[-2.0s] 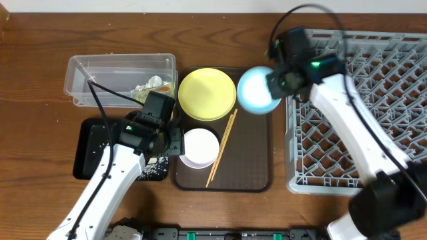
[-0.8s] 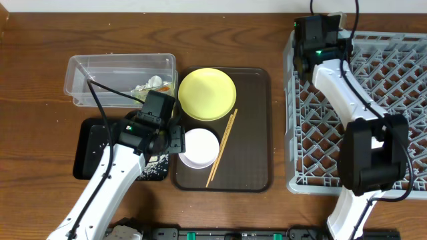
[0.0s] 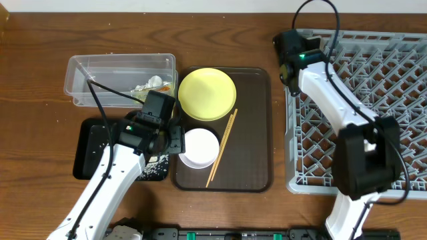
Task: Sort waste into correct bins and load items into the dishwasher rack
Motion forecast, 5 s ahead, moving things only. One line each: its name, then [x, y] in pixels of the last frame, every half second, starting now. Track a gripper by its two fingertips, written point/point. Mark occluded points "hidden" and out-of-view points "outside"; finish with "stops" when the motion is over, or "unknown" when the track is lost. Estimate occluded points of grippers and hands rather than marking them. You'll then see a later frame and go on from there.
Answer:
pale pink bowl: [199, 148] [199, 148] [199, 148] [199, 148] [202, 149] [254, 99] [299, 76] [339, 70] [378, 65] hidden hidden
robot's left gripper: [158, 144]/[180, 141] [132, 148]/[155, 140] [118, 149]/[141, 139] stops
robot's right gripper: [316, 76]/[332, 74] [282, 78]/[307, 78] [227, 125]/[247, 118] [209, 145]/[225, 138] [218, 145]/[219, 144] [256, 103]/[256, 103] [374, 56]/[374, 56] [409, 51]/[409, 51] [389, 62]/[389, 62] [370, 82]/[374, 81] [344, 79]/[364, 81]

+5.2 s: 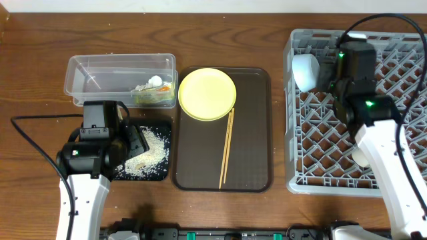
yellow plate: [207, 94] [206, 95] [206, 95] [205, 96] [252, 96] [298, 96] [345, 96] [339, 101] [332, 106] stops
robot's right gripper: [322, 64]/[343, 66] [240, 80]/[257, 77] [227, 94]/[240, 94] [232, 93]/[232, 93] [266, 63]/[266, 63] [364, 70]/[364, 70] [389, 84]/[389, 84] [351, 89]/[362, 86] [341, 79]/[369, 77] [269, 98]/[288, 95] [234, 136]/[250, 133]

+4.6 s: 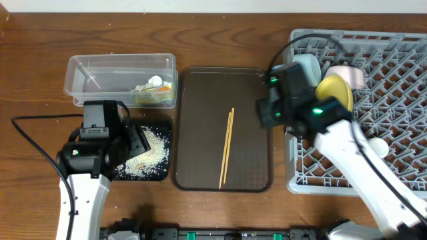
wooden chopstick: [225, 150] [224, 150] [219, 150] [207, 148] [199, 145] [198, 145] [198, 145] [198, 145] [198, 145] [201, 146] [213, 146]
wooden chopstick: [229, 145] [229, 145] [232, 146] [238, 147] [247, 146] [272, 140] [297, 135] [300, 131] stops
robot's right gripper: [256, 109]/[274, 105] [232, 139]/[248, 137] [226, 143]/[242, 141] [235, 145]/[246, 144] [245, 144]/[245, 144] [291, 119]/[291, 119] [307, 122]/[314, 122] [282, 104]/[295, 104] [213, 115]/[229, 110] [193, 138]/[208, 132] [212, 140]/[217, 138]

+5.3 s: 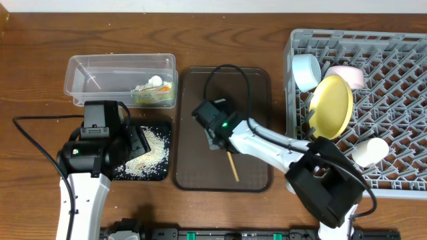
wooden chopstick: [226, 145] [227, 144] [228, 144] [230, 143] [240, 138] [278, 130] [305, 137] [304, 145] stops
robot's left gripper: [120, 151]/[143, 140] [120, 152]/[143, 141] [120, 152]/[143, 141] [120, 152]/[143, 141] [120, 152]/[143, 141] [120, 152]/[143, 141] [120, 152]/[143, 141] [120, 152]/[143, 141] [141, 146]/[164, 142] [138, 156]/[162, 153] [126, 162]/[159, 161]
robot's right gripper: [223, 134]/[224, 134] [233, 122]/[239, 121] [225, 132]/[239, 126] [226, 142]/[236, 138] [235, 140]/[235, 140] [280, 116]/[280, 116] [314, 126]/[315, 126] [307, 126]/[319, 126] [286, 111]/[302, 111] [297, 121]/[319, 120] [305, 148]/[342, 149]

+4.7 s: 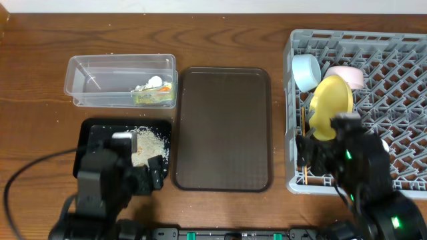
robot's left gripper: [129, 161]/[161, 158] [125, 162]/[159, 161] [124, 162]/[160, 161] [124, 162]/[160, 161] [124, 162]/[160, 161] [124, 162]/[161, 161] [124, 162]/[161, 161] [124, 163]/[161, 161] [123, 165]/[158, 162] [124, 138]/[158, 137] [124, 137]/[159, 137]
robot's right gripper: [298, 137]/[335, 137] [305, 154]/[342, 156] [306, 157]/[344, 158] [315, 142]/[352, 142] [316, 134]/[354, 132] [309, 137]/[346, 135] stops

